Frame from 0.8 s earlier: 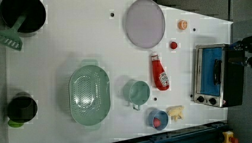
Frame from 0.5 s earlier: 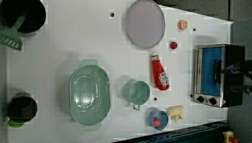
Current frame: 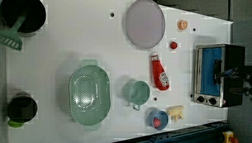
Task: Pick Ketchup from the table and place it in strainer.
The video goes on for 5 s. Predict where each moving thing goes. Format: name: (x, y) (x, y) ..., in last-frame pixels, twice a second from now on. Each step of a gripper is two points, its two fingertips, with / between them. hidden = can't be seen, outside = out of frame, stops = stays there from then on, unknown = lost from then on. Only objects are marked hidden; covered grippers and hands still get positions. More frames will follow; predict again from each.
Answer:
red ketchup bottle: (160, 73) (160, 73) (160, 73) (160, 73) (159, 72) (158, 70) (165, 71) (185, 66) (178, 67) (126, 92) (101, 99)
robot gripper: (218, 75)/(229, 90) (193, 83)/(200, 89) (174, 85)/(179, 86) (163, 81)/(168, 81) (156, 78)/(160, 79) (156, 76)/(159, 76) (163, 75)/(167, 76) (183, 72)/(189, 73) (176, 74)/(183, 75) (122, 99)/(127, 102) (96, 106)/(99, 109)

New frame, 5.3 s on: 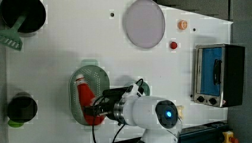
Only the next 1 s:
robot gripper: (83, 109)/(86, 111) (91, 97)/(95, 100) (135, 58)/(139, 60)

